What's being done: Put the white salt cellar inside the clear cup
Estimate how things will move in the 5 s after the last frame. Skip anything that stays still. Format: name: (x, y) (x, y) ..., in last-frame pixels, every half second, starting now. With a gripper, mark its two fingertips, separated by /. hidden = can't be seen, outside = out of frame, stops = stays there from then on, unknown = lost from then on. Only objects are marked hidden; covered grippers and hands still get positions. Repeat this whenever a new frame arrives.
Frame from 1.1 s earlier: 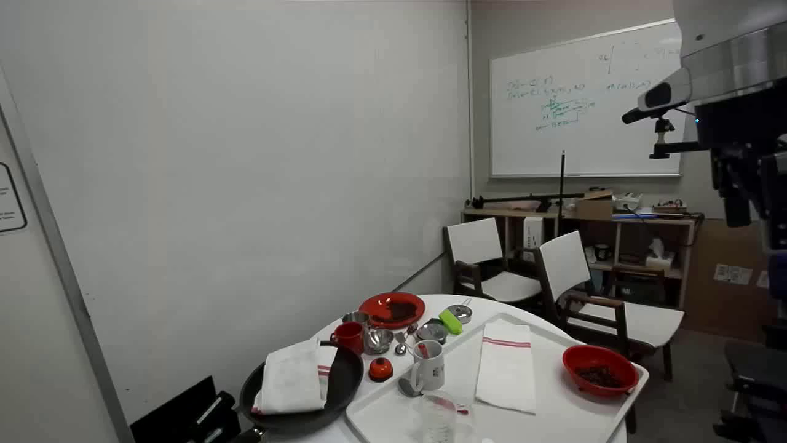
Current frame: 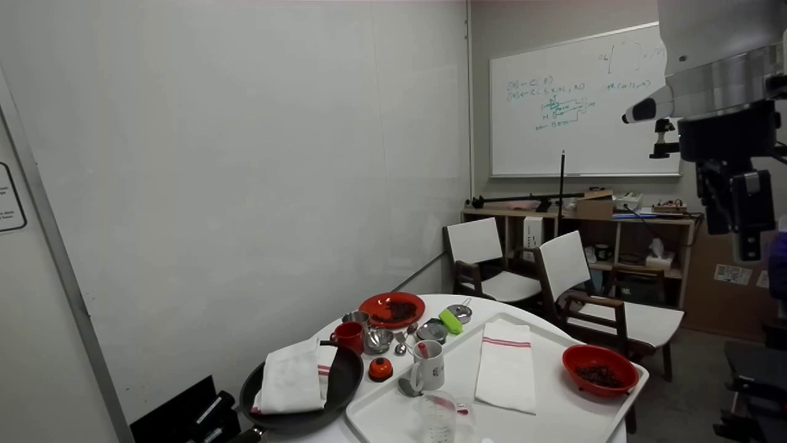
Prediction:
gripper: (720, 235)/(745, 263) (646, 260)/(644, 292) (610, 293)/(601, 329) (598, 309)/(593, 347) (600, 318)/(592, 357) (561, 361)/(538, 399) (529, 389)/(500, 426) (519, 392)/(491, 427) (497, 419)/outside (501, 422)/outside (518, 434)/outside

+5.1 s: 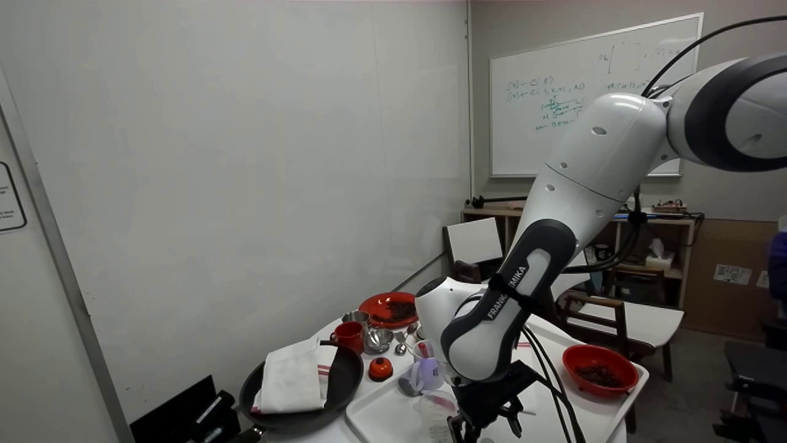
white salt cellar: hidden hidden hidden (473, 439) (480, 420) (466, 403) (455, 394) (443, 393) (439, 398) (440, 414) (440, 426)
gripper: (518, 437)/outside outside outside (485, 439)/outside (491, 412)/(477, 427) (476, 390)/(462, 404) (467, 386)/(453, 399) (458, 391)/(444, 403) (450, 392)/(436, 403) (461, 396)/(437, 416) (458, 390)/(427, 416)

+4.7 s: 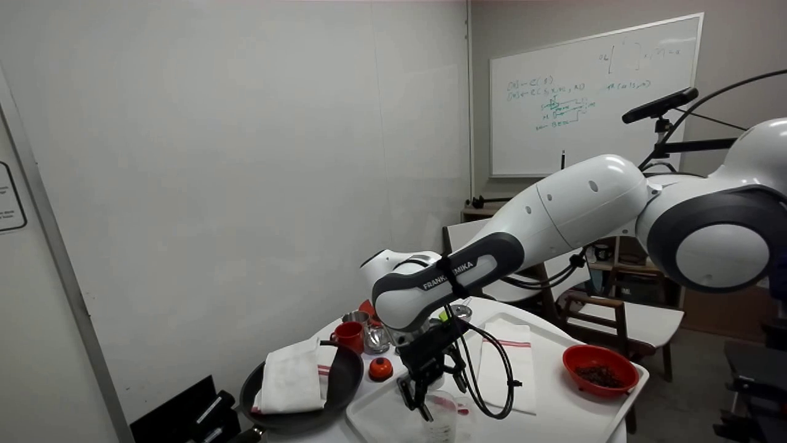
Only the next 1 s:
gripper: (465, 392)/(434, 418) (444, 382)/(412, 408) (438, 355)/(410, 380)

